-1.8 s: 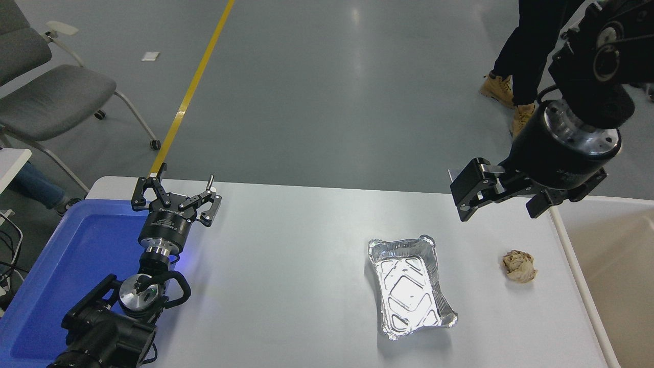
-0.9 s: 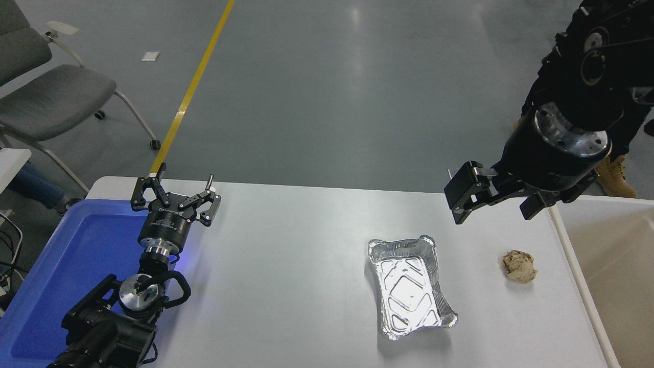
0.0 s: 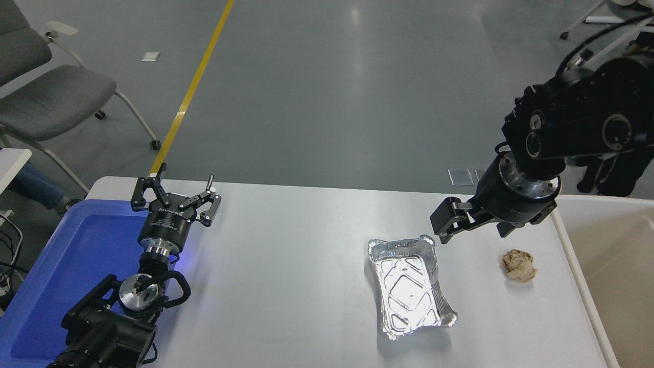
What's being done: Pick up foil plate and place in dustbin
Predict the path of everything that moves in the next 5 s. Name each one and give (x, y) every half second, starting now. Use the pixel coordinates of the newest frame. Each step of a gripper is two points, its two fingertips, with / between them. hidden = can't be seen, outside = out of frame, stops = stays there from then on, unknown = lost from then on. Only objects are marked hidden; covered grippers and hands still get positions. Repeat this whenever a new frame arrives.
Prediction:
silver foil tray: (410, 285) (410, 285) (410, 285) (410, 285) (410, 285) (421, 283) (427, 280) (421, 273) (418, 242) (437, 191) (531, 93)
right gripper: (442, 238)/(503, 233) (418, 263)/(434, 260) (414, 264)/(429, 263) (421, 273)/(435, 277) (425, 282)/(437, 286) (432, 281)/(439, 285) (434, 278)/(439, 282) (429, 267)/(434, 271) (427, 229)/(432, 234) (445, 170)/(451, 177) (554, 82)/(557, 92)

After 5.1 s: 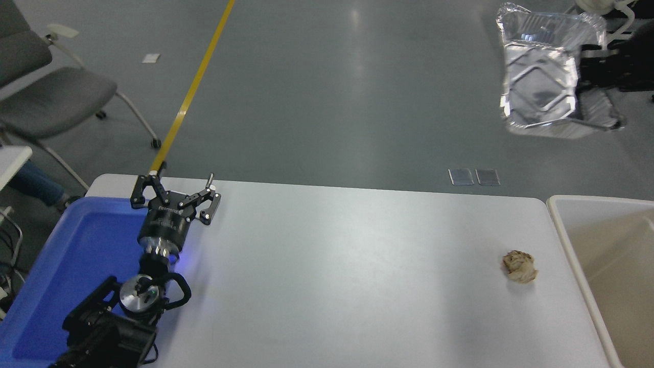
silver foil tray: (553, 72) (652, 98) (653, 150) (646, 233) (639, 260) hidden hidden hidden hidden hidden hidden
right gripper: (579, 63)/(581, 74) outside outside outside outside outside outside outside outside outside (446, 201)/(500, 199)

